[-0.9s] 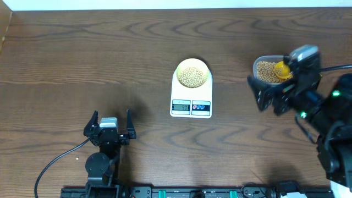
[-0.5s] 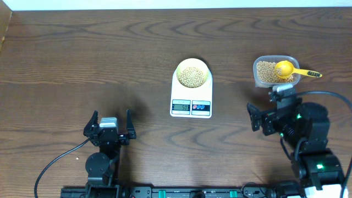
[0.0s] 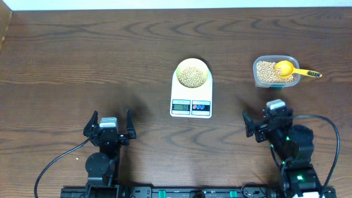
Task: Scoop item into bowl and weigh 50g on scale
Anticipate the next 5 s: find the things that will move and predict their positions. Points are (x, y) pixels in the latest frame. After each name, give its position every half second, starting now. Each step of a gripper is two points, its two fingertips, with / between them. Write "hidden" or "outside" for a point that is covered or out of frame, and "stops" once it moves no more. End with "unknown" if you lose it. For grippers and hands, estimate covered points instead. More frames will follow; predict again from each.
robot's right gripper: (244, 112)/(271, 102) (243, 120)/(270, 110) (246, 117)/(276, 107) (249, 116)/(279, 107) stops

